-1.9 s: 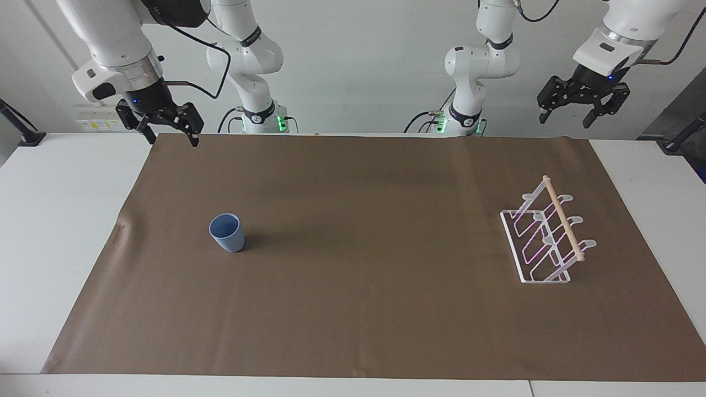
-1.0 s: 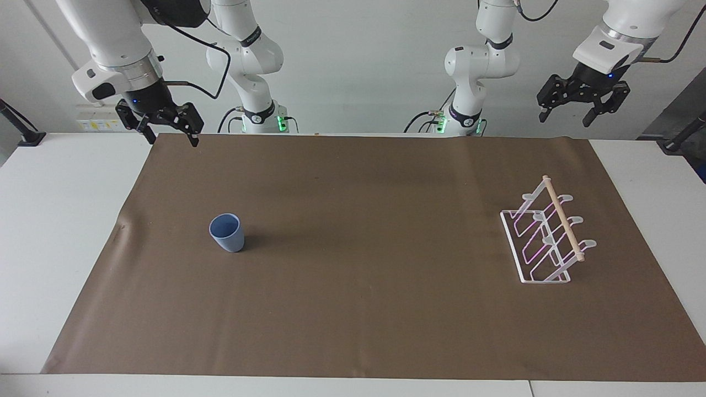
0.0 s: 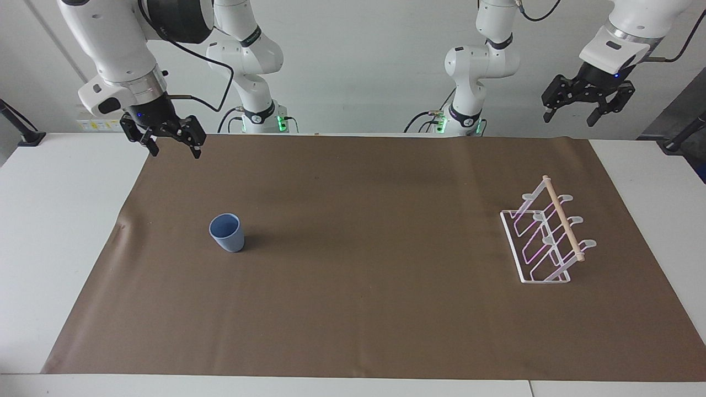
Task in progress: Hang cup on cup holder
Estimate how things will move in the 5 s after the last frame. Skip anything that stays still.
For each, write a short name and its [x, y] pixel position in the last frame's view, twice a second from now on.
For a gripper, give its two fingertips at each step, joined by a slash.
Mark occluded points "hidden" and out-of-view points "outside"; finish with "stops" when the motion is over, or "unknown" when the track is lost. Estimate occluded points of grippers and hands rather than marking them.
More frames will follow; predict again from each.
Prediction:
blue cup: [227, 233] [227, 233] [227, 233] [227, 233] [226, 235] [227, 238] [240, 239] [266, 224] [295, 200] [337, 162] [373, 111]
robot's left gripper: [549, 119]/[590, 123] [549, 119]/[590, 123] [549, 119]/[590, 122] [549, 119]/[590, 122] [549, 119]/[590, 122] [549, 119]/[590, 122] [549, 119]/[590, 122] [549, 119]/[590, 122] [546, 112]/[586, 115] [552, 106]/[592, 109] [530, 101]/[568, 118]
robot's right gripper: [158, 154]/[197, 156] [172, 207]/[208, 207] [185, 231]/[218, 230] [196, 235]/[223, 232] [211, 236]/[213, 235] [212, 238]/[213, 238] [223, 240]/[225, 239] [248, 224]/[250, 223] [275, 204]/[277, 203] [317, 170]/[318, 169] [354, 125]/[355, 123]

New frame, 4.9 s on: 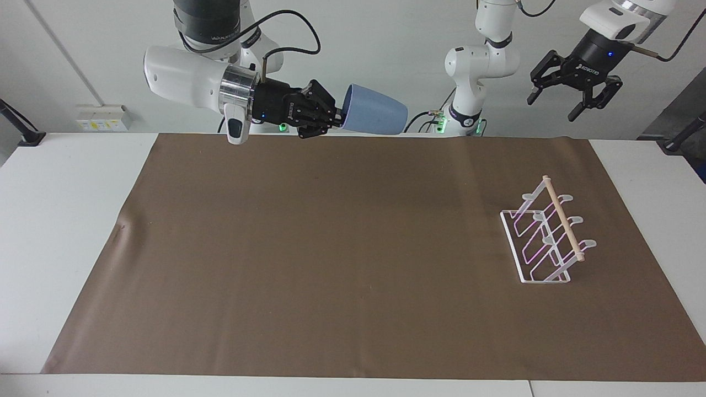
blue cup: [373, 110] [378, 119] [384, 126] [390, 129] [391, 132] [390, 132] stops
robot's left gripper: [533, 103]/[571, 117] [505, 87]/[539, 116] [470, 76]/[498, 109] [462, 102]/[484, 135] [437, 106]/[458, 137] [425, 112]/[445, 143] [410, 121]/[427, 153] [394, 118]/[410, 149] [390, 121]/[405, 151] stops
robot's right gripper: [353, 127]/[353, 125] [353, 131]/[353, 130] [372, 139]/[372, 137] [374, 142]/[374, 141] [376, 144]/[376, 143] [375, 146]/[375, 144] stops

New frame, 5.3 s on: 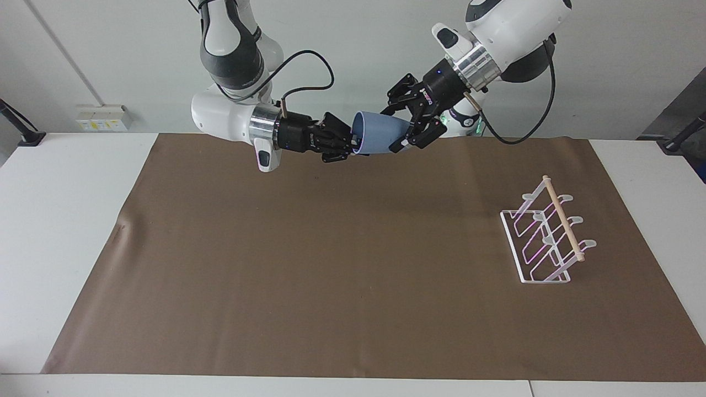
blue cup: [382, 132] [381, 132] [378, 132] [382, 142] [421, 163] [477, 173] [535, 178] [565, 207] [574, 235] [567, 242] [555, 240]
robot's left gripper: [380, 122]/[393, 148] [379, 122]/[391, 148] [378, 123]/[390, 149] [380, 130]/[392, 156] [416, 151]/[429, 174] [478, 168]/[495, 187] [533, 166]/[551, 184] [564, 192]/[579, 214] [579, 218]/[588, 244] [574, 230]/[577, 257] [560, 225]/[562, 251]
robot's right gripper: [371, 151]/[371, 147] [371, 151]/[372, 145] [362, 154]/[363, 139] [325, 168]/[331, 142] [284, 184]/[302, 164] [234, 196]/[266, 186] [218, 197]/[255, 191] [179, 165]/[220, 163] [140, 141]/[180, 144] [139, 142]/[178, 146] [147, 143]/[185, 146]

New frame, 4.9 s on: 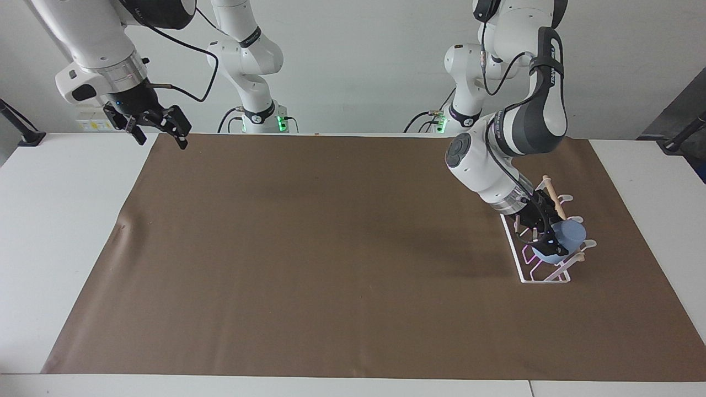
blue cup: [559, 240] [550, 240] [541, 243] [533, 245] stops
robot's left gripper: [564, 226]/[566, 253] [553, 226]/[554, 250] [549, 225]/[550, 247] [547, 220]/[549, 247] [555, 218]/[561, 244] [547, 202]/[569, 227] [544, 176]/[582, 193] [524, 167]/[564, 171] [528, 160]/[568, 160] [530, 158]/[568, 158] [548, 142]/[586, 141]

